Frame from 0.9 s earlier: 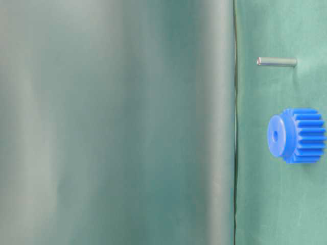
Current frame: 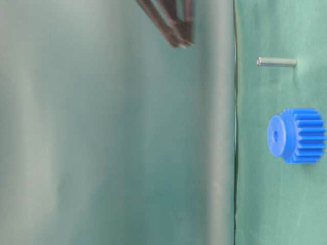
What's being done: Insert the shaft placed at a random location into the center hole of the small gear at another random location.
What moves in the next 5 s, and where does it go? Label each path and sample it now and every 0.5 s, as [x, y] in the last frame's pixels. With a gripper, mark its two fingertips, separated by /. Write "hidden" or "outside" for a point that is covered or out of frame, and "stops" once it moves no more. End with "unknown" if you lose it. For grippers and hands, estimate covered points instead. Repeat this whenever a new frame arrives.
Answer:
silver metal shaft: [277, 62] [277, 62] [277, 62] [264, 63] [245, 65] [236, 75] [237, 132] [241, 143] [256, 143] [237, 140] [237, 138]
black and white robot gripper: [187, 46]/[175, 46] [258, 73]/[242, 70] [263, 72]/[254, 69] [249, 74]/[242, 71] [229, 75]/[223, 73] [218, 85]/[213, 83] [218, 145]/[213, 141] [222, 156]/[218, 153] [238, 160]/[232, 156] [218, 154]/[213, 151] [217, 152]/[213, 150]

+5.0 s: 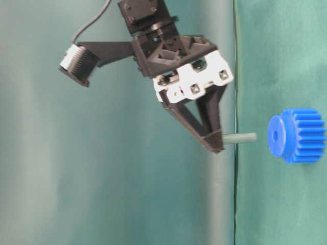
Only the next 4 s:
silver metal shaft: [237, 138] [252, 138] [270, 137] [281, 137] [287, 137] stops
black and white robot gripper: [217, 152]/[213, 150] [234, 153]/[229, 150] [252, 152]/[246, 149] [264, 151]/[258, 148] [272, 150]/[264, 147] [279, 152]/[261, 145] [258, 153]/[238, 145] [225, 132]/[209, 127] [211, 97]/[197, 95]

